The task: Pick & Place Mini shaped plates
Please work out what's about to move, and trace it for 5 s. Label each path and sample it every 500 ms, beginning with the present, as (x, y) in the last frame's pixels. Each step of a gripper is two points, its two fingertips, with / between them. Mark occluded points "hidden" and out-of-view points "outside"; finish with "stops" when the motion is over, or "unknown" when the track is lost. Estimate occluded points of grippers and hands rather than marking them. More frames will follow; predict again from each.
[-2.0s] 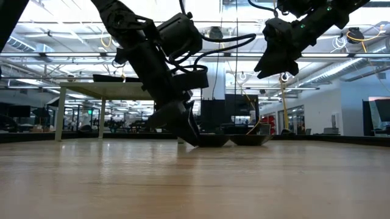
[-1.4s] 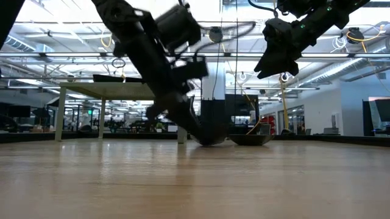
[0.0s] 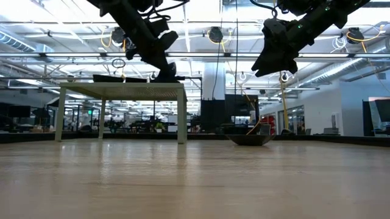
small dark shallow plate: (250, 140) (250, 140) (250, 140) (250, 140) (245, 138) (236, 137) (232, 141) (235, 142) (235, 142) (229, 140) (199, 93)
robot's left gripper: (169, 70)/(169, 70) (169, 70)/(170, 69) (169, 45)/(176, 40) (186, 20)/(192, 9) (186, 19)/(192, 8) (189, 11)/(194, 0) (184, 22)/(188, 11) (199, 65)/(196, 62) (216, 126)/(209, 134) (220, 143)/(217, 150) (225, 93)/(225, 93)
robot's right gripper: (251, 69)/(255, 74) (251, 69)/(255, 74) (258, 78)/(261, 82) (262, 124)/(267, 127) (254, 141)/(258, 143) (241, 124)/(241, 124) (240, 135)/(240, 136) (247, 111)/(249, 119) (273, 90)/(274, 98) (276, 91)/(278, 99) (276, 91)/(277, 99)

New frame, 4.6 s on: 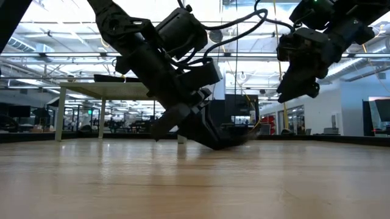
small dark shallow plate: (227, 140) (192, 81) (165, 38) (162, 64) (161, 74) (163, 78) stops
robot's left gripper: (219, 145)/(217, 149) (222, 71)/(223, 71) (171, 30)/(171, 30) (169, 58)/(169, 58) (168, 68)/(168, 68) (166, 70)/(169, 70) (166, 53)/(175, 51) (172, 30)/(181, 24) stops
robot's right gripper: (276, 91)/(278, 99) (275, 91)/(277, 99) (270, 91)/(273, 97) (268, 89)/(272, 96) (264, 86)/(267, 93) (263, 86)/(267, 93) (264, 87)/(268, 94) outside outside outside outside

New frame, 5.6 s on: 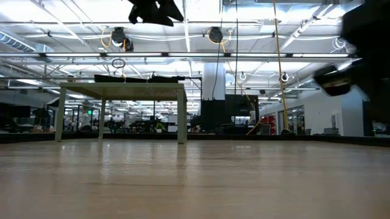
small dark footed plate: (333, 81) (221, 129) (163, 132) (169, 144) (169, 144) (169, 144) (169, 144) (168, 103) (167, 59) (155, 36) (139, 67)
robot's left gripper: (174, 25)/(183, 20) (178, 15)/(186, 11) (174, 12)/(181, 9) (166, 11)/(172, 8) (163, 55)/(165, 49) (175, 106)/(171, 105) (169, 142)/(162, 148) (165, 147)/(165, 148) (180, 97)/(180, 97) (159, 28)/(159, 28) (143, 65)/(143, 65)
robot's right gripper: outside (217, 126)/(217, 126) (175, 130)/(175, 130) (183, 124)/(188, 128) (252, 72)/(254, 76) (291, 73)/(292, 79) (293, 80)/(293, 84) (295, 92)/(297, 96) (296, 95)/(298, 100) stops

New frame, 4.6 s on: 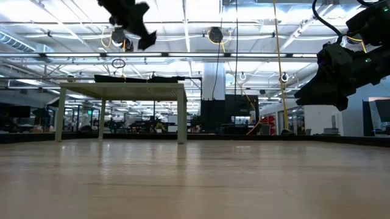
small dark footed plate: (147, 41) (138, 71) (133, 77) (134, 78) stops
robot's left gripper: (152, 37)/(153, 37) (142, 71)/(142, 71) (136, 77)/(136, 77) (136, 76)/(137, 76) (136, 53)/(139, 54) outside outside (120, 11)/outside (122, 27)/(120, 15) (119, 44)/(116, 32) (118, 61)/(116, 52)
robot's right gripper: (296, 94)/(298, 99) (296, 94)/(298, 99) (296, 94)/(298, 99) (296, 94)/(298, 99) (296, 94)/(298, 99) (296, 94)/(298, 99) (298, 97)/(299, 102) (292, 67)/(292, 76) (293, 59)/(293, 68) (297, 48)/(296, 58) (298, 45)/(297, 55)

